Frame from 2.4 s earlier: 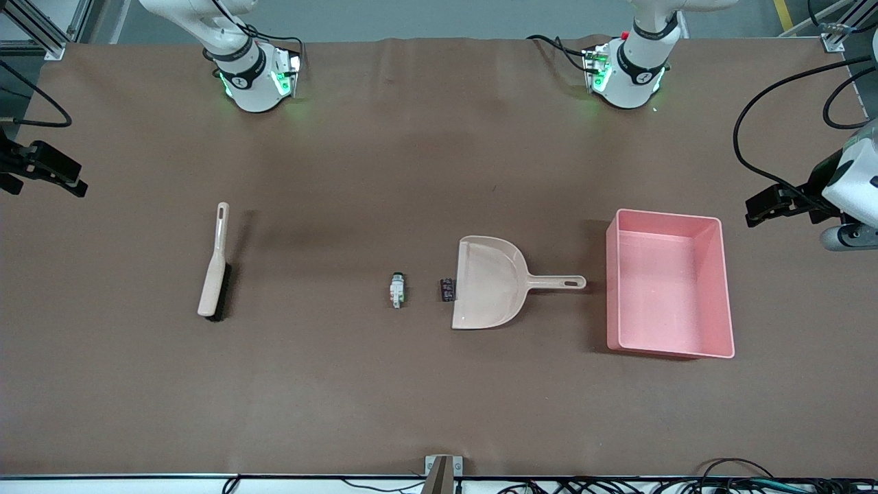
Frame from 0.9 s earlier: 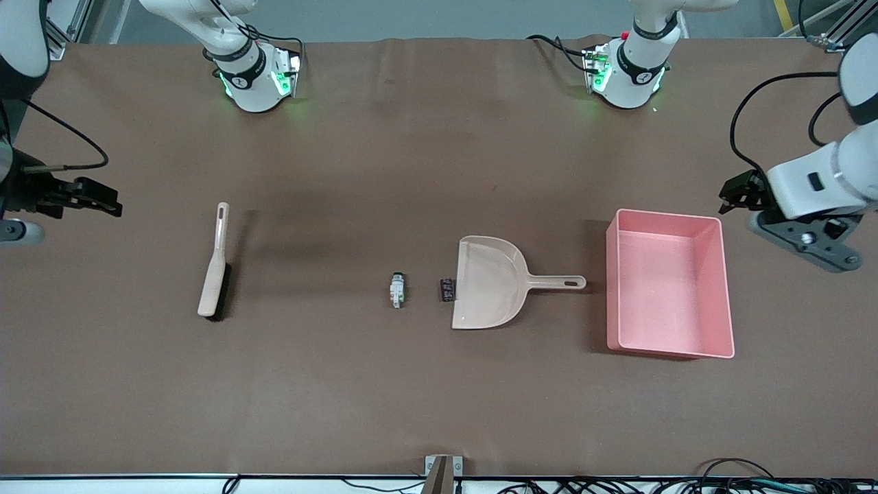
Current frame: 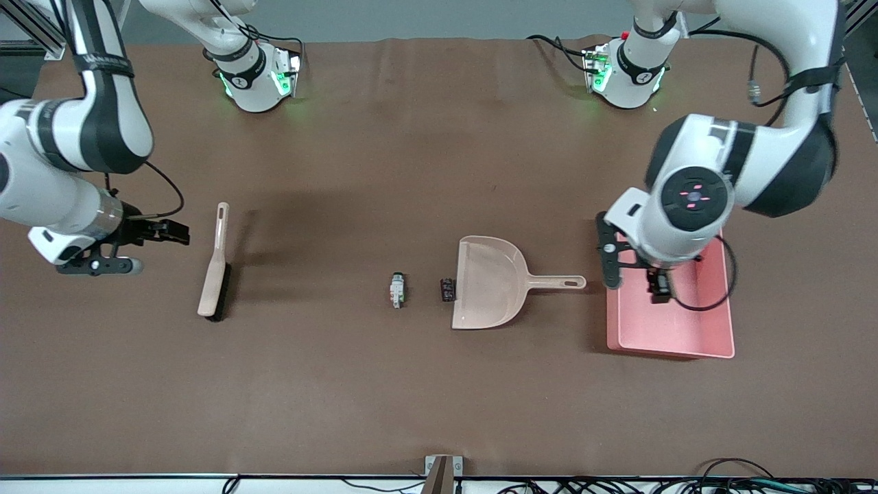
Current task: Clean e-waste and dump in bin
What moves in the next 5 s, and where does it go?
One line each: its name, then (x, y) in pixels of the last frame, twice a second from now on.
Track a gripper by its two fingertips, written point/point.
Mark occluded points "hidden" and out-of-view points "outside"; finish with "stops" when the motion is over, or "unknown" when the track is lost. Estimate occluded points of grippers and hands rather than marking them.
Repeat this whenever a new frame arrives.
beige hand brush: (215, 266) (215, 266) (215, 266) (215, 266) (215, 267) (214, 269) (224, 267) (251, 263) (288, 257) (322, 257) (356, 258)
robot's left gripper: (645, 245)/(652, 290) (621, 248)/(628, 291) (579, 272)/(582, 312) (563, 278)/(564, 315) (562, 278)/(563, 315) (557, 272)/(558, 310) (550, 266)/(552, 303) (540, 266)/(543, 302) (535, 267)/(537, 298) (533, 277)/(532, 298) (533, 282)/(532, 296)
robot's right gripper: (144, 241)/(186, 240) (179, 250)/(216, 250) (196, 268)/(232, 269) (204, 268)/(234, 269) (212, 269)/(227, 269) (210, 270)/(225, 270) (217, 268)/(233, 268) (245, 264)/(261, 265) (283, 256)/(299, 257) (323, 251)/(338, 253) (355, 259)/(370, 261)

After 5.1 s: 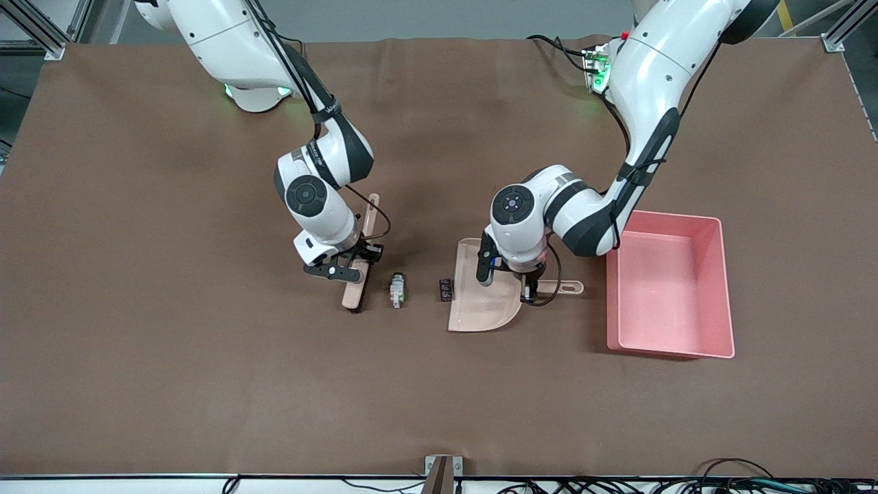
beige hand brush: (361, 258) (382, 261) (405, 261) (413, 259) (416, 259) (420, 258) (434, 254) (448, 250) (443, 254) (436, 259) (420, 266)
white and orange electrical switch: (397, 290) (398, 290) (413, 291) (422, 291) (424, 291) (426, 291) (440, 288) (453, 289) (458, 290) (463, 290) (466, 289)
small dark capacitor: (446, 290) (444, 290) (440, 290) (438, 290) (438, 290) (439, 290) (453, 291) (476, 296) (482, 296) (487, 296) (490, 296)
robot's right gripper: (358, 258)/(373, 261) (377, 260)/(392, 262) (400, 261)/(415, 263) (410, 260)/(425, 262) (411, 260)/(426, 262) (413, 260)/(428, 262) (429, 254)/(444, 255) (443, 250)/(458, 251) (455, 245)/(470, 246) (458, 246)/(473, 248) (418, 267)/(433, 269)

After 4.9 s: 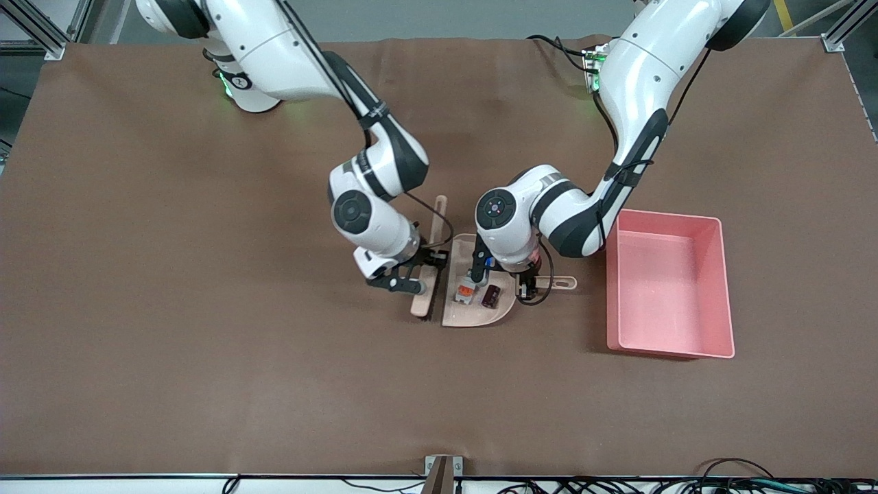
beige hand brush: (431, 263) (351, 279) (268, 279) (218, 274) (203, 270) (206, 261) stops
beige dustpan: (491, 281) (492, 282) (494, 286) (495, 287) (501, 291) (571, 284) (661, 273) (709, 264) (699, 266) (708, 269) (671, 272)
white and orange electrical switch: (466, 290) (467, 289) (469, 294) (469, 295) (475, 299) (552, 294) (641, 283) (690, 275) (633, 291) (632, 307) (637, 314)
small dark capacitor: (491, 296) (485, 295) (488, 299) (491, 301) (497, 305) (584, 302) (671, 292) (716, 281) (640, 281) (622, 273) (619, 269)
robot's left gripper: (534, 279)/(533, 291) (534, 279)/(533, 291) (539, 280)/(540, 293) (535, 277)/(536, 290) (546, 277)/(548, 291) (621, 273)/(624, 288) (712, 265)/(715, 280) (768, 251)/(771, 266) (750, 239)/(755, 254) (760, 240)/(765, 255) (754, 241)/(758, 258)
robot's right gripper: (426, 263)/(442, 265) (348, 282)/(365, 284) (260, 279)/(277, 280) (214, 276)/(230, 276) (201, 270)/(216, 271) (203, 261)/(217, 262) (205, 259)/(220, 260) (205, 259)/(222, 260) (194, 267)/(219, 268) (173, 267)/(204, 268) (116, 237)/(156, 237)

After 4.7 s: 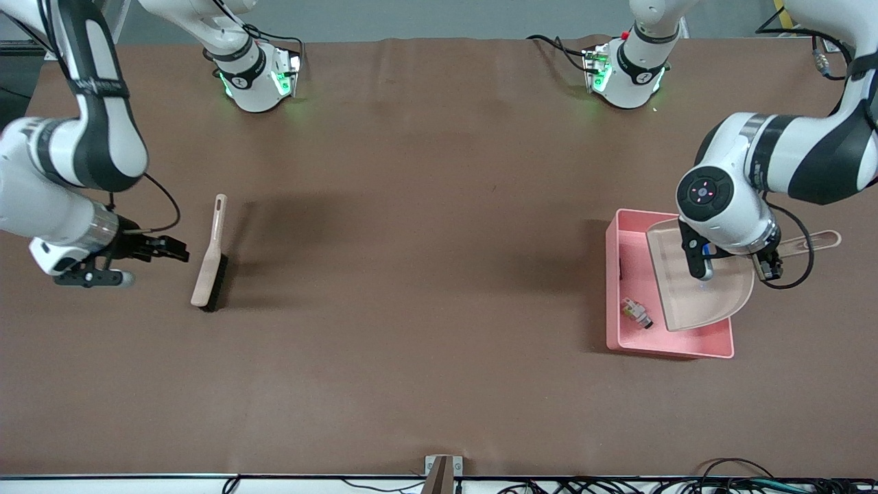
beige dustpan: (713, 270) (634, 274) (554, 277) (520, 283) (499, 285) stops
robot's left gripper: (771, 246)/(776, 262) (695, 244)/(699, 260) (601, 268)/(603, 282) (557, 276)/(559, 290) (542, 281)/(542, 294) (538, 280)/(537, 293) (536, 272)/(536, 305) (537, 278)/(544, 317) (586, 276)/(606, 316) (607, 272)/(654, 296) (701, 257)/(758, 267)
robot's right gripper: (151, 258)/(186, 258) (92, 224)/(136, 223) (35, 203)/(88, 205) (23, 198)/(76, 204) stops

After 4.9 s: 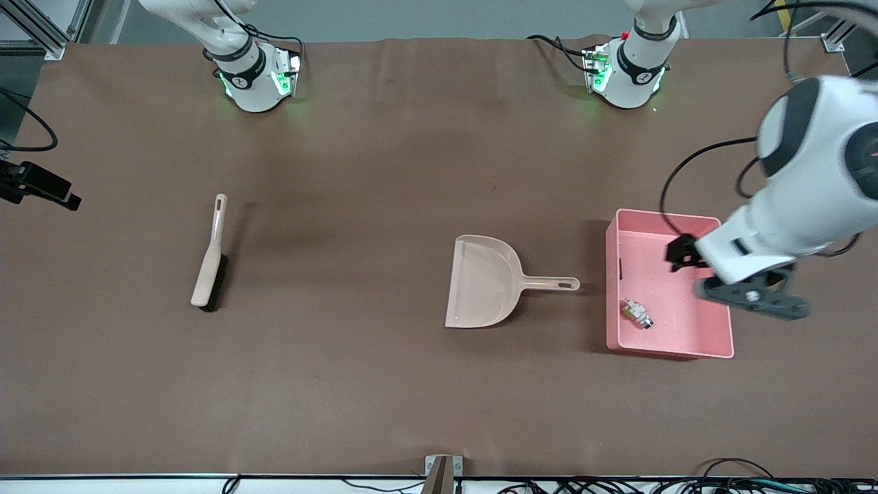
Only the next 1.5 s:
robot's left gripper: (673, 269)/(728, 283) (726, 238)/(787, 244) (718, 220)/(775, 227) (708, 226)/(764, 232)

